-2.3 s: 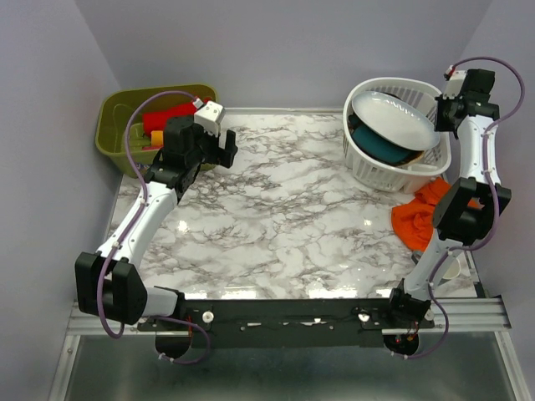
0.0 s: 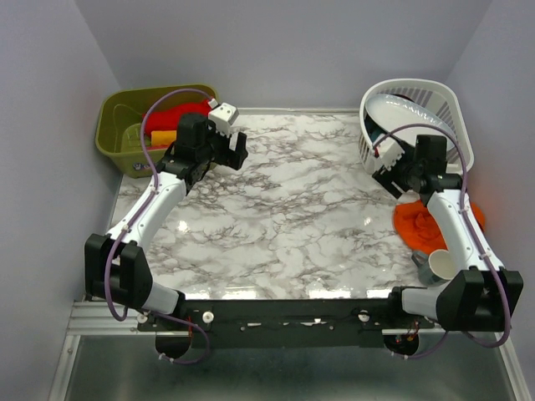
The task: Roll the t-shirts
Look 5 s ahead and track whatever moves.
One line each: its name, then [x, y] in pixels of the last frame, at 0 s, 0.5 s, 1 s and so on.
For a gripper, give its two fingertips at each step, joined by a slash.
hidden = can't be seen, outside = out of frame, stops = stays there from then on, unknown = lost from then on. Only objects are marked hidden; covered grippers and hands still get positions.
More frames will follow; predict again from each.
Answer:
orange t-shirt: [435, 219] [438, 218] [437, 218] [400, 212] [291, 172] [286, 176] [322, 180] [299, 205] [296, 208] [297, 208] [279, 199]
robot's left gripper: [223, 142]/[247, 153] [223, 149]/[247, 159] [222, 150]/[246, 161] [222, 149]/[246, 160] [207, 154]/[231, 163] [199, 156]/[224, 164] [192, 134]/[218, 144] [213, 168]/[234, 181] [243, 189]/[259, 205] [252, 196]/[252, 196] [202, 175]/[202, 175]
robot's right gripper: [389, 183]/[405, 164] [392, 233]/[395, 218] [397, 233]/[399, 225] [368, 196]/[368, 196] [301, 101]/[301, 101] [321, 123]/[321, 123] [264, 114]/[268, 105] [299, 161]/[306, 144] [325, 194]/[330, 178] [330, 188]/[330, 188] [335, 140]/[335, 140]

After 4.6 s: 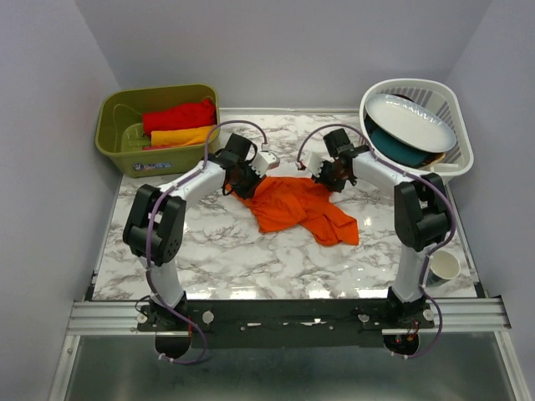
orange t-shirt: [298, 208] [275, 197] [266, 220] [270, 223] [276, 222] stops
robot's left gripper: [252, 196]/[252, 196] [202, 175]/[202, 175] [189, 189]/[189, 189] [178, 206]/[188, 212] [182, 223]/[194, 234] [184, 228]/[198, 239] [184, 228]/[197, 238] [175, 230]/[190, 240] [172, 229]/[187, 239] [174, 232]/[188, 244] [180, 241]/[192, 254]
robot's right gripper: [330, 188]/[330, 188] [335, 140]/[335, 140] [349, 185]/[349, 185] [343, 204]/[343, 204] [354, 185]/[356, 184] [367, 219]/[371, 207] [362, 230]/[362, 221] [358, 233]/[356, 222] [357, 228]/[357, 227] [351, 170]/[351, 170] [345, 162]/[345, 162]

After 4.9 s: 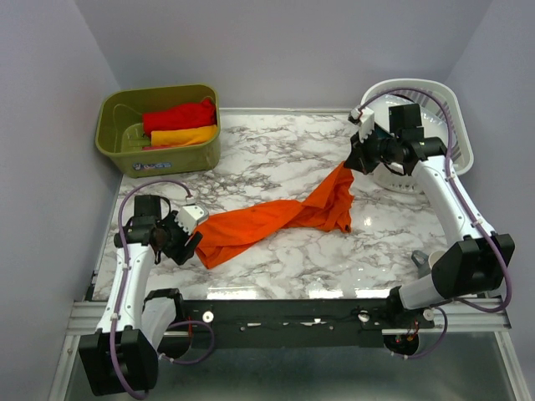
orange t-shirt: [277, 218] [277, 218] [277, 218] [277, 214] [276, 186] [282, 157] [296, 183] [288, 227] [276, 252] [275, 241] [274, 235]
robot's left gripper: [180, 240]/[193, 254] [182, 241]/[194, 250] [190, 238]/[197, 245] [193, 237]/[193, 237] [174, 160]/[174, 160] [134, 125]/[134, 125] [100, 131]/[100, 131] [77, 128]/[77, 128] [189, 184]/[189, 184] [193, 168]/[193, 168] [191, 163]/[191, 163]
robot's right gripper: [345, 164]/[345, 164] [346, 166]/[346, 166] [346, 169]/[346, 169] [347, 166]/[347, 166] [374, 104]/[374, 104] [419, 79]/[419, 79] [506, 97]/[506, 97] [515, 124]/[515, 124] [364, 151]/[364, 151] [348, 142]/[348, 142] [351, 136]/[351, 136]

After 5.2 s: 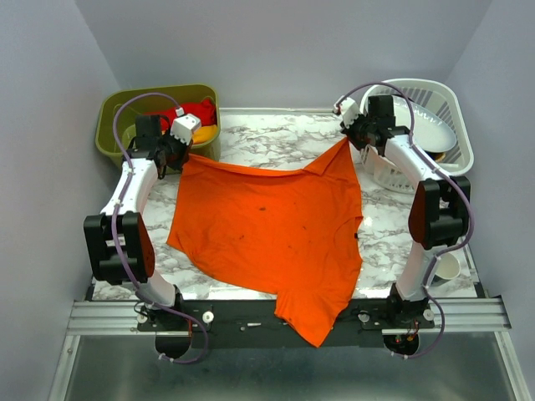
orange t-shirt: [274, 234] [268, 231] [268, 231] [267, 237] [268, 246] stops
robot's left gripper: [188, 158]/[188, 158] [179, 157]/[179, 157] [176, 161]/[176, 161] [169, 166]/[169, 166] [175, 188]/[175, 188] [166, 202]/[166, 202] [168, 214]/[168, 214] [159, 199]/[164, 203] [172, 196]/[172, 196] [183, 202]/[183, 202] [178, 201]/[178, 201]
robot's right gripper: [348, 138]/[348, 138] [333, 130]/[333, 130] [342, 141]/[342, 141] [342, 172]/[342, 172] [349, 195]/[349, 195] [347, 215]/[347, 215] [345, 224]/[345, 224] [335, 197]/[342, 189] [344, 186]/[347, 182] [350, 195]/[352, 191] [350, 196]/[351, 192]

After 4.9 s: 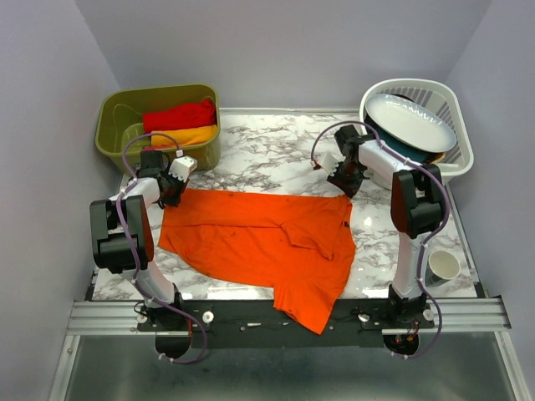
orange t-shirt: [267, 247] [265, 247] [264, 247] [264, 247] [264, 247] [264, 247] [264, 247] [266, 236] stops
robot's left gripper: [179, 201]/[179, 201] [176, 202]/[176, 202] [172, 205]/[172, 205] [171, 207]/[171, 207] [171, 206]/[171, 206] [170, 206]/[170, 206] [169, 206]/[169, 206] [167, 203]/[167, 203] [170, 193]/[170, 193] [182, 200]/[184, 200] [184, 214]/[187, 215]
robot's right gripper: [350, 197]/[351, 193] [346, 196]/[348, 193] [347, 202]/[349, 199] [346, 197]/[347, 194] [346, 203]/[348, 200] [349, 198]/[350, 195] [346, 210]/[347, 208] [344, 189]/[344, 187] [341, 178]/[345, 170] [321, 212]/[322, 199] [294, 234]/[290, 222]

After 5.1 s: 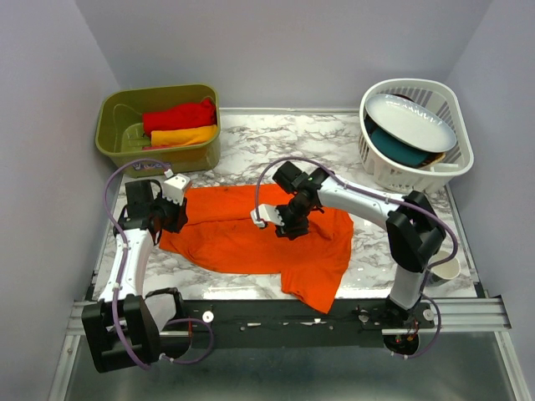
robot's left gripper: [184, 217]/[187, 219] [183, 218]/[187, 220] [184, 218]/[187, 220] [184, 216]/[187, 218] [184, 216]/[187, 218] [182, 212]/[186, 213] [195, 215]/[195, 215] [184, 208]/[184, 208] [179, 207]/[179, 207] [178, 205]/[178, 205] [168, 205]/[168, 205]
robot's right gripper: [291, 238]/[286, 227] [293, 232]/[288, 222] [293, 228]/[292, 225] [295, 217]/[294, 217] [293, 227]/[293, 225] [299, 210]/[299, 202] [326, 187]/[328, 182] [332, 174]/[334, 170] [332, 172]/[334, 169] [336, 184]/[337, 180] [341, 176]/[343, 173]

